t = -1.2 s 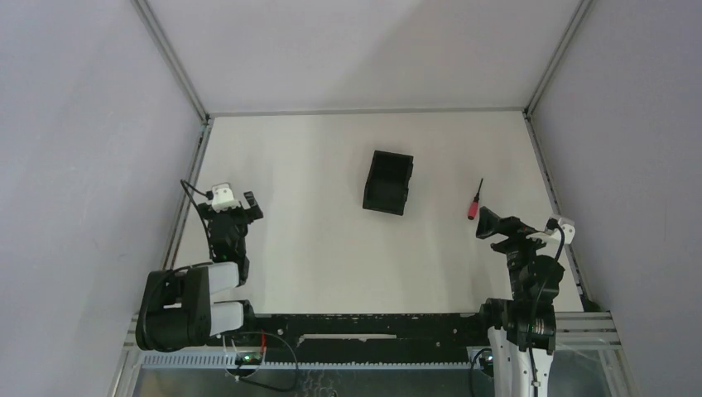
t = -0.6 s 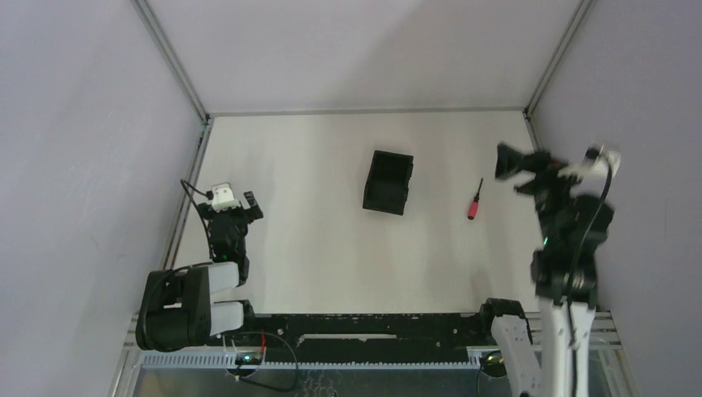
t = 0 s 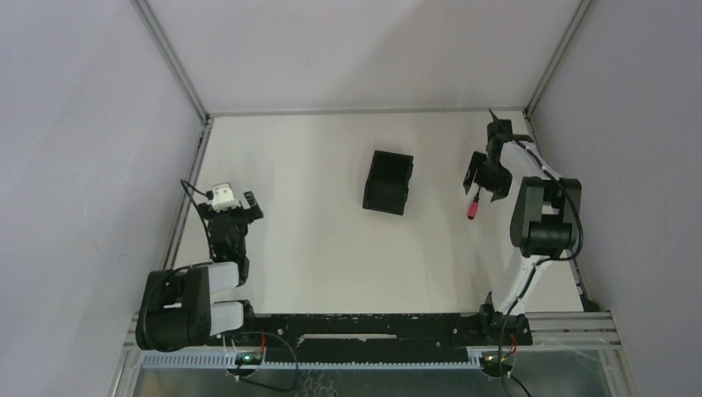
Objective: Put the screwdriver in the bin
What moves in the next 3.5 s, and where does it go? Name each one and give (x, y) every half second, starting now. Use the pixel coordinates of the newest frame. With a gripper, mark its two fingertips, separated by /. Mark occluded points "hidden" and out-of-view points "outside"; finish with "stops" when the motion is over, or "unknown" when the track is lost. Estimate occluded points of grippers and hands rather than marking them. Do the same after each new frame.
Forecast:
red-handled screwdriver: (475, 201) (484, 183) (493, 163) (420, 161) (396, 173) (391, 185) stops
right gripper: (466, 193)/(491, 201) (477, 184)/(493, 189) (489, 165)/(498, 167) (415, 162)/(425, 164) (392, 173)/(402, 173) (384, 178)/(400, 178) (401, 179)/(423, 182) (427, 188)/(448, 190)

